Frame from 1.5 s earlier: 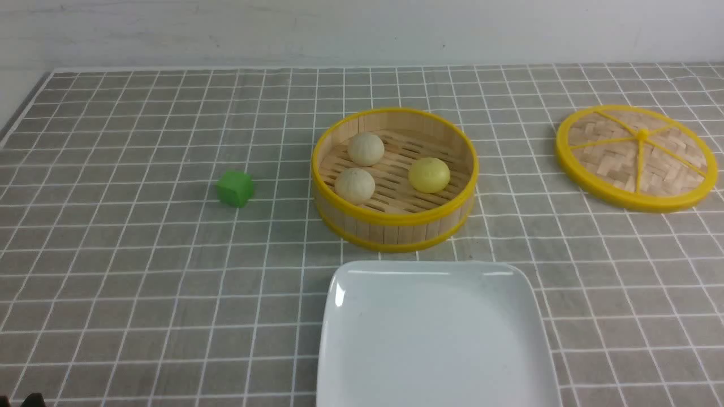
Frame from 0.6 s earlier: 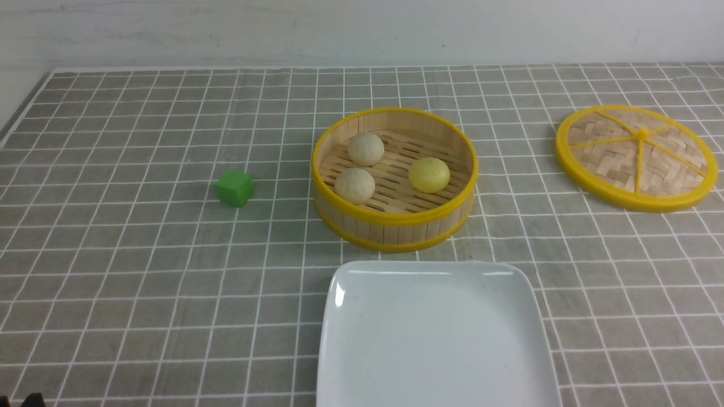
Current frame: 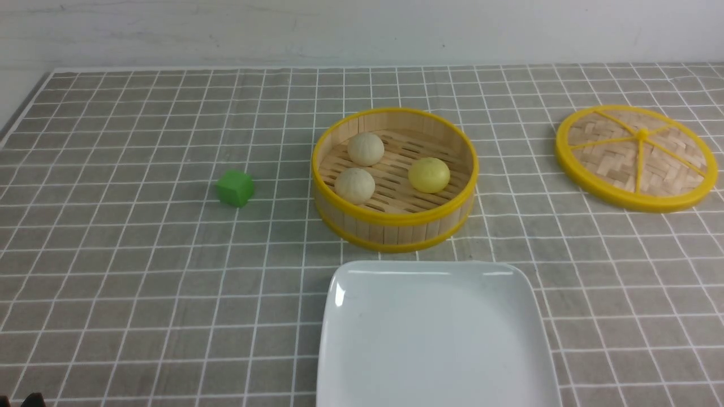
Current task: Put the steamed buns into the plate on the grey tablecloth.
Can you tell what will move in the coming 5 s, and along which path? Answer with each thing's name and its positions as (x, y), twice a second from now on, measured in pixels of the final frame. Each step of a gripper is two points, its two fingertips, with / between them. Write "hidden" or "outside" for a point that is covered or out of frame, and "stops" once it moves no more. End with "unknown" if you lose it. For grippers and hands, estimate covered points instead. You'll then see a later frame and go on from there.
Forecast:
yellow steamed bun: (429, 175) (429, 175) (429, 175) (429, 175) (429, 175) (429, 175) (432, 176) (446, 165) (484, 199) (509, 290) (500, 326)
robot's left gripper: outside outside/(83, 400) (77, 405)/(86, 389) outside (116, 367)/(131, 360) (121, 368)/(153, 351) (121, 377)/(154, 360) (120, 378)/(153, 361) (120, 378)/(153, 361) (116, 375)/(149, 359) (105, 355)/(137, 342)
robot's right gripper: outside outside outside (677, 314)/(679, 314) (514, 185)/(516, 186) (435, 161)/(457, 152) (408, 172)/(436, 163) (428, 170)/(429, 170) (497, 117)/(499, 116) (496, 324)/(500, 321) (471, 370)/(501, 342)

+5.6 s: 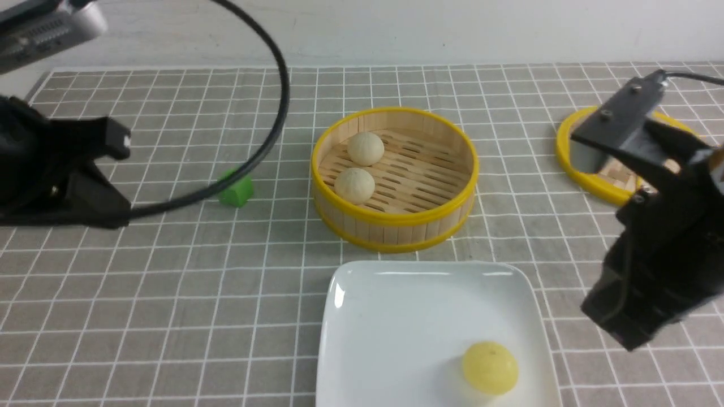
white steamed bun: (354, 185) (354, 185) (354, 185) (356, 186) (355, 119) (336, 234) (358, 308) (392, 360) (398, 371) stops
robot's left gripper: (120, 219)/(120, 219) (265, 185)/(267, 184) (344, 168)/(373, 170) (347, 179)/(371, 182) (361, 131)/(363, 131) (315, 172)/(318, 172) (380, 342)/(388, 343) (388, 253)/(428, 262) (358, 139)/(358, 139) (354, 133)/(385, 129) (362, 144)/(379, 142)
robot's right gripper: (587, 312)/(587, 312) (659, 387)/(660, 386) (665, 375)/(667, 374) (663, 373)/(665, 371) (662, 373)/(666, 369) (657, 369)/(663, 364) (651, 364)/(659, 358) stops

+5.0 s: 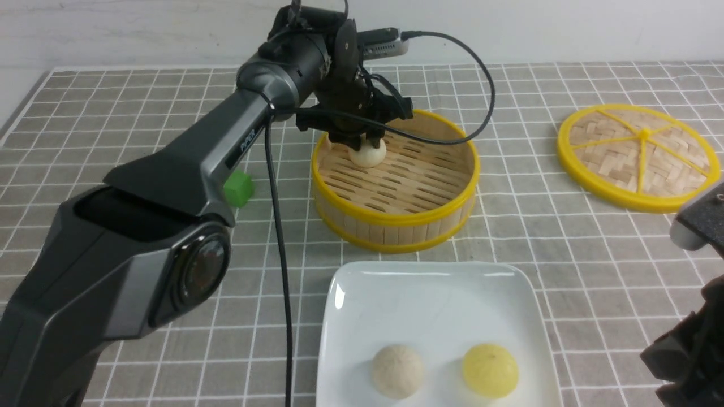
white steamed bun: (366, 150) (360, 80) (366, 175) (373, 271) (376, 312) (376, 318) stops
robot's left gripper: (362, 144)/(379, 142) (358, 67)/(361, 67) (368, 145)/(371, 146) (362, 293)/(366, 294) (372, 295)/(391, 300) (357, 236)/(368, 239) (345, 214)/(345, 214) (342, 217)/(343, 217) (328, 228)/(330, 229) (325, 222)/(328, 223) (301, 208)/(303, 209)
robot's right gripper: (647, 366)/(660, 355) (646, 366)/(660, 355) (653, 377)/(667, 365) (651, 378)/(666, 366) (652, 380)/(667, 367) outside outside outside outside outside outside

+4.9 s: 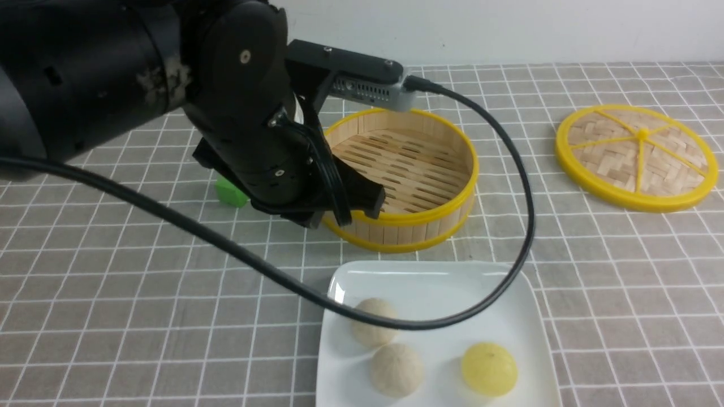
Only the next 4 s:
robot's left gripper: (312, 215)/(314, 216) (183, 198)/(185, 199) (120, 279)/(123, 280) (144, 341)/(149, 343) (67, 324)/(73, 324) outside outside stops

